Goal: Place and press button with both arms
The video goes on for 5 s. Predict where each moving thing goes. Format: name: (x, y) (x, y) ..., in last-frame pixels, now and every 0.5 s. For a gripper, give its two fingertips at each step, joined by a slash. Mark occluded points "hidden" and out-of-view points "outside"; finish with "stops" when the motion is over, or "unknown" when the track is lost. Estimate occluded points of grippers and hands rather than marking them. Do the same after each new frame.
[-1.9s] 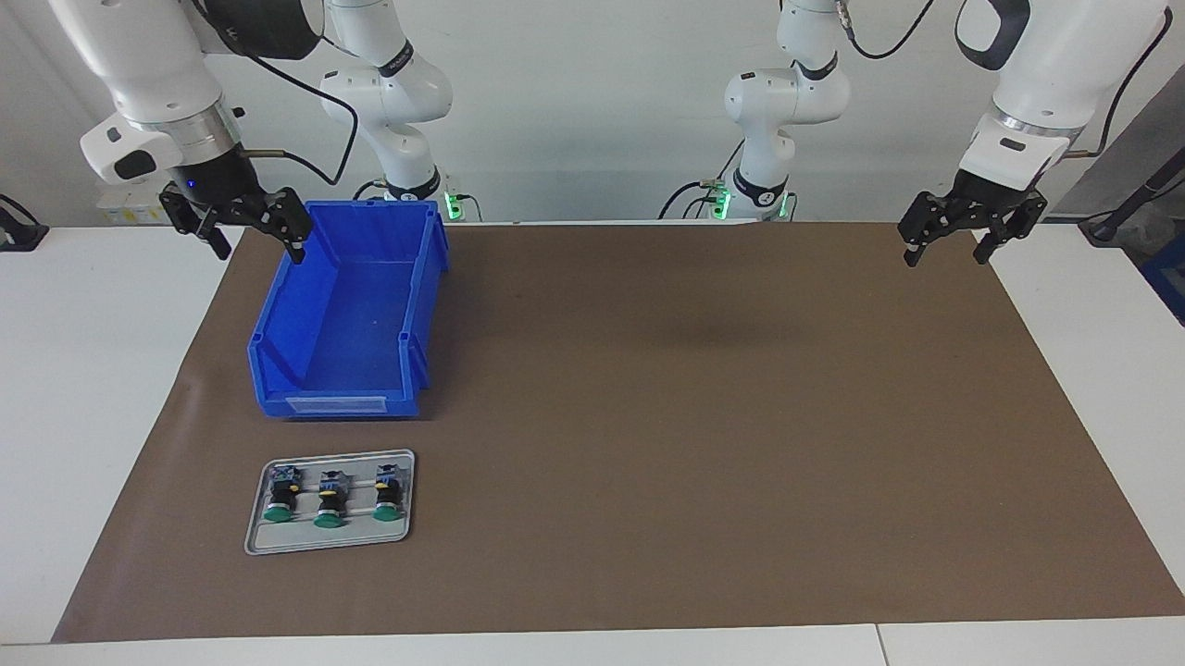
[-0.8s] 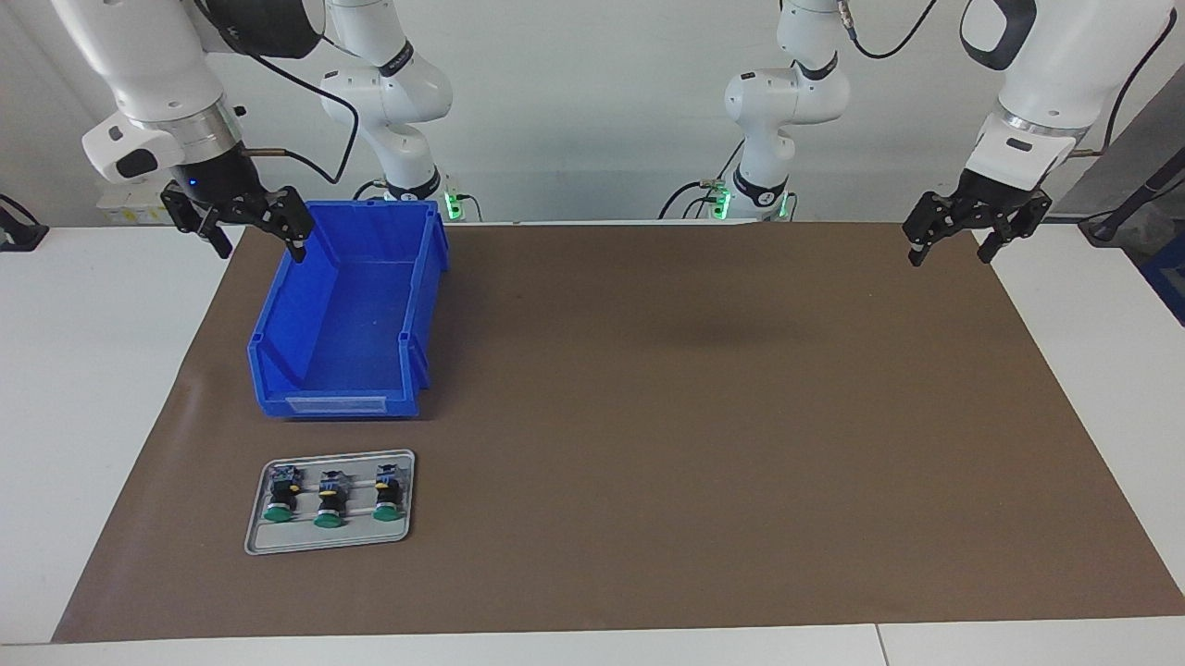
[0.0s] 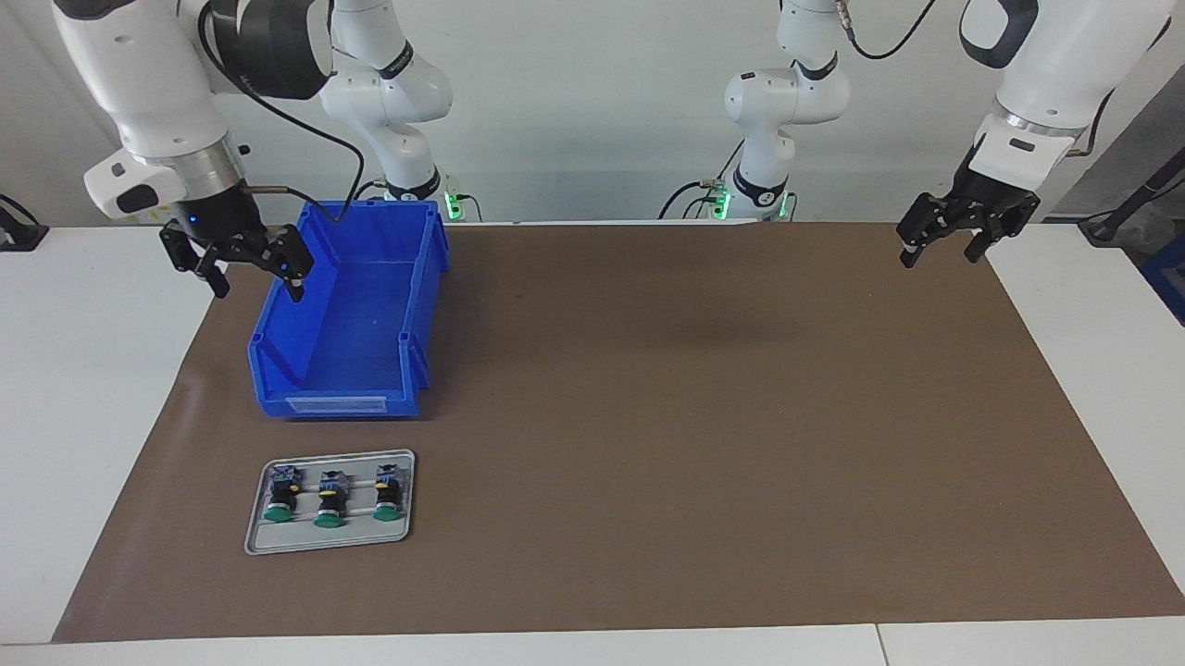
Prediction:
green-capped push button: (331, 499) (331, 499) (331, 499) (331, 499) (328, 499) (318, 495) (314, 489) (443, 427) (564, 371) (622, 368) (652, 366)
robot's right gripper: (226, 304)/(296, 308) (234, 434)/(303, 434) (279, 496)/(340, 495) (296, 491)/(345, 487) (307, 493)/(347, 490) (317, 496)/(337, 494) (311, 478)/(330, 484) (413, 419)/(420, 436) (582, 359)/(583, 375) (656, 360)/(657, 374) (657, 361)/(659, 374)

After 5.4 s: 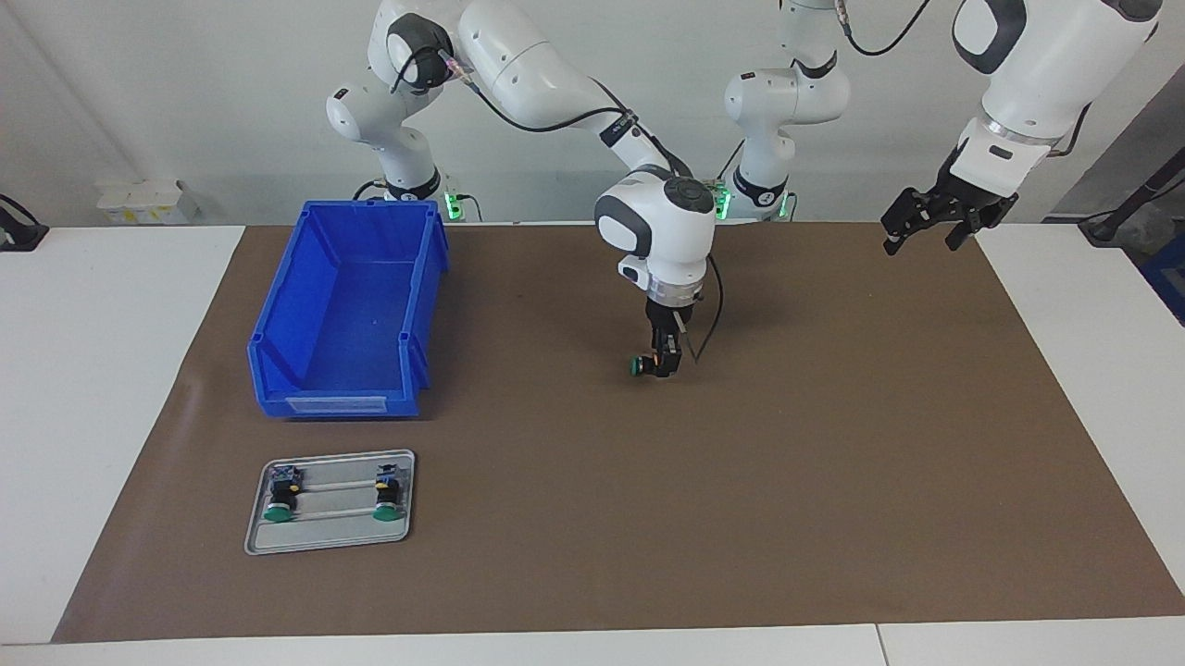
robot's left gripper: (894, 249)/(952, 243) (888, 249)/(947, 244) (878, 250)/(940, 251) (788, 263)/(851, 282) (712, 281)/(758, 314) (665, 309)/(694, 341) (665, 316)/(682, 345) (651, 317)/(663, 346) (637, 333)/(649, 362) (629, 341)/(641, 370) (627, 345)/(639, 373)
robot's right gripper: (658, 351)/(663, 376) (595, 324)/(616, 360) (453, 327)/(492, 358) (306, 326)/(364, 343) (239, 267)/(305, 280) (218, 255)/(288, 263) (239, 254)/(305, 260) (252, 256)/(319, 261) stops

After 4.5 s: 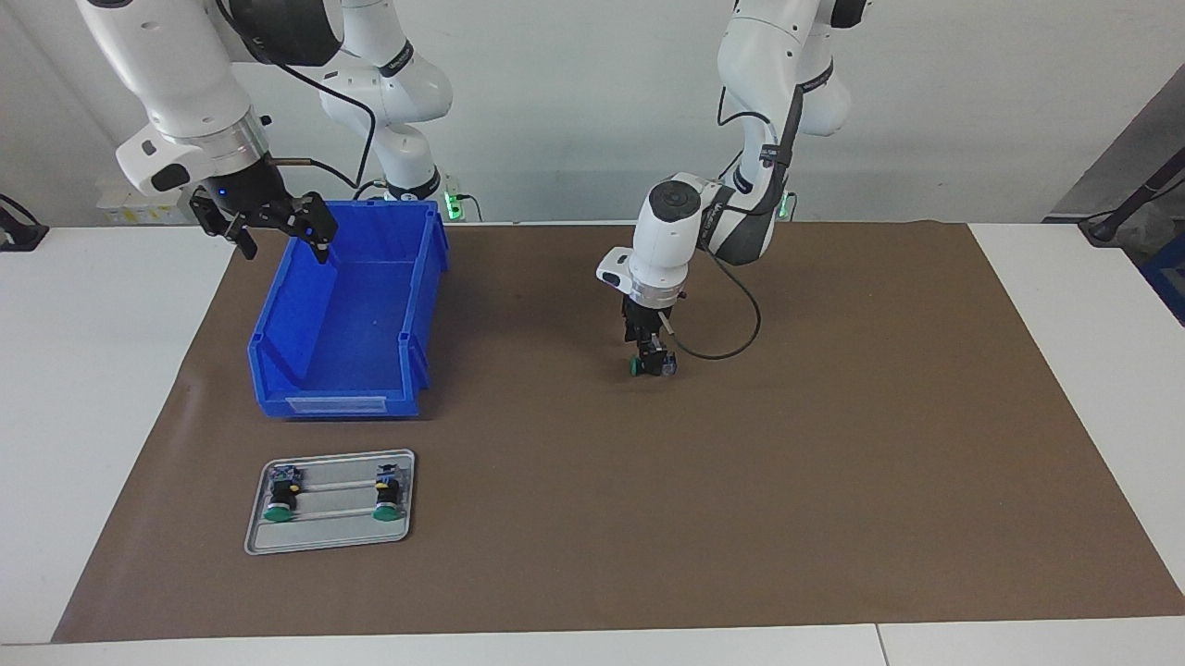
green-capped push button: (652, 364) (652, 364) (652, 364) (652, 364) (652, 364) (652, 364) (652, 364) (658, 367) (671, 378) (679, 384) (692, 383)
robot's left gripper: (629, 341)/(641, 370) (626, 345)/(638, 374) (624, 347)/(635, 376) (627, 348)/(635, 377) (631, 348)/(637, 378) (632, 352)/(636, 376) (634, 358)/(636, 374) (635, 359)/(638, 375) (657, 378)/(664, 395) (662, 380)/(673, 397) (675, 378)/(687, 397)

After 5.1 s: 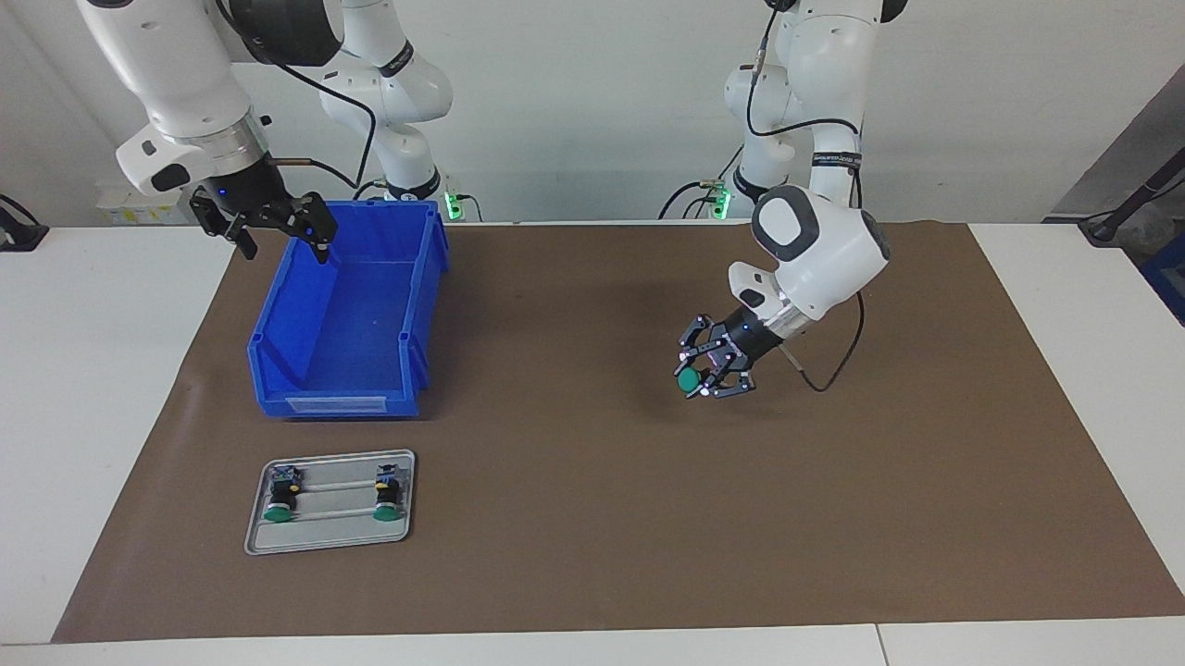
green-capped push button: (694, 383) (700, 372) (695, 355) (685, 329) (692, 320) (674, 325) (661, 329) stops
robot's left gripper: (677, 377)/(690, 397) (684, 366)/(696, 385) (677, 343)/(688, 362) (671, 320)/(679, 339) (679, 309)/(686, 328) (660, 314)/(668, 333) (648, 318)/(656, 337) (647, 327)/(654, 345) stops

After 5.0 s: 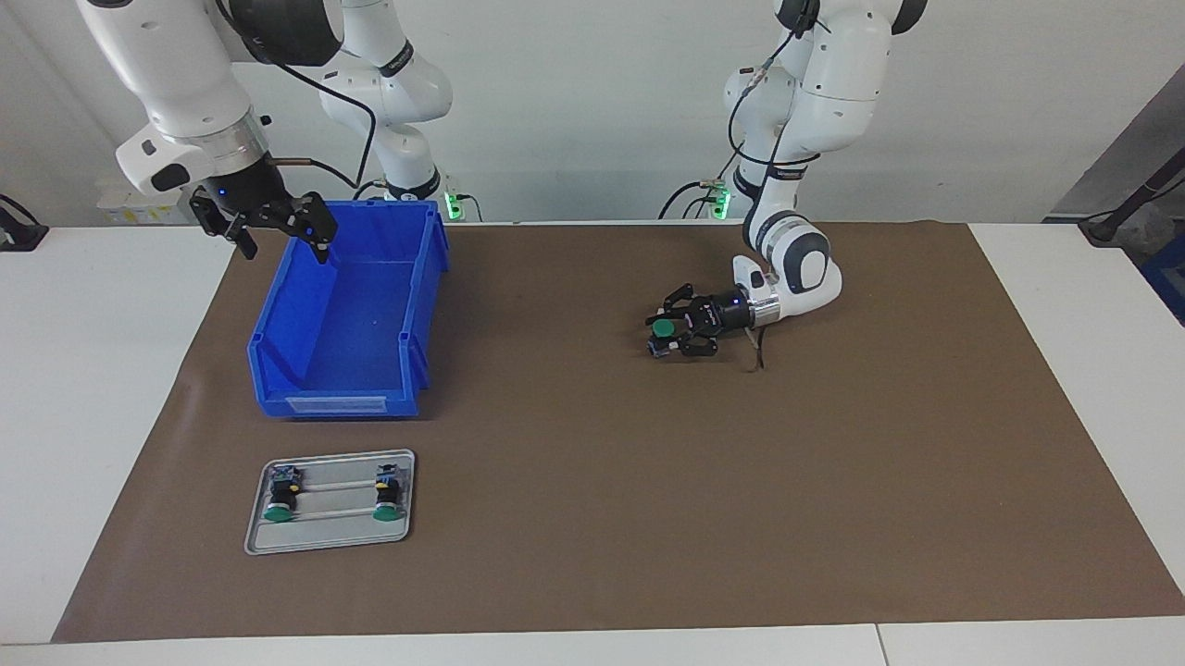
robot's left gripper: (648, 325)/(656, 347) (647, 319)/(658, 349) (648, 313)/(662, 351) (649, 311)/(666, 355) (653, 316)/(669, 366) (681, 313)/(697, 368) (720, 280)/(737, 343) (762, 263)/(798, 313) (761, 253)/(816, 281) (716, 258)/(773, 272) (651, 298)/(691, 301)
robot's right gripper: (255, 253)/(322, 258) (255, 253)/(322, 258) (255, 253)/(322, 258) (255, 253)/(322, 258) (255, 253)/(322, 258) (255, 253)/(322, 258) (255, 253)/(322, 258) (256, 251)/(323, 255) (329, 254)/(396, 256) (469, 252)/(528, 259) (511, 269)/(568, 275)

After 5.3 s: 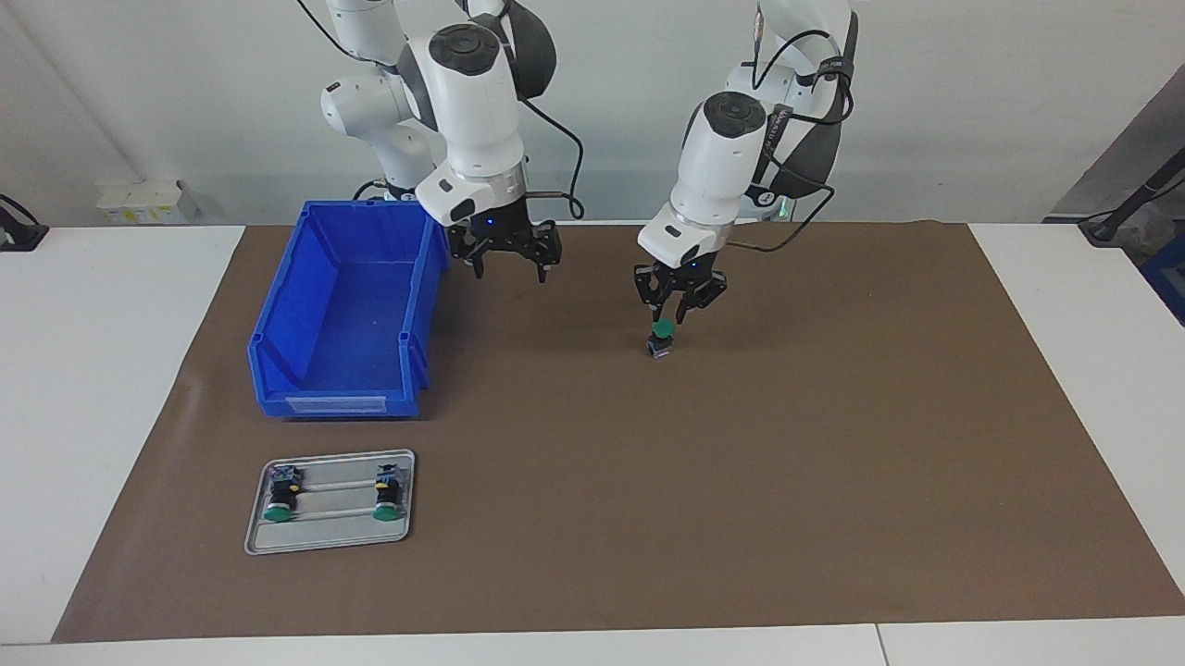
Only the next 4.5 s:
robot's left gripper: (656, 318)/(679, 320) (665, 328)/(670, 329) (667, 328)/(668, 329) (665, 328)/(665, 328) (660, 329)/(661, 329) (662, 332)/(663, 332) (671, 331)/(673, 331) (779, 326)/(786, 326) (883, 288)/(925, 290) (877, 249)/(940, 252)
robot's right gripper: (481, 274)/(539, 278) (452, 259)/(511, 263) (453, 259)/(511, 263) (452, 259)/(511, 263) (452, 259)/(511, 263) (452, 259)/(510, 263) (452, 259)/(510, 263) (464, 270)/(523, 265) (578, 301)/(631, 289) (632, 326)/(681, 314)

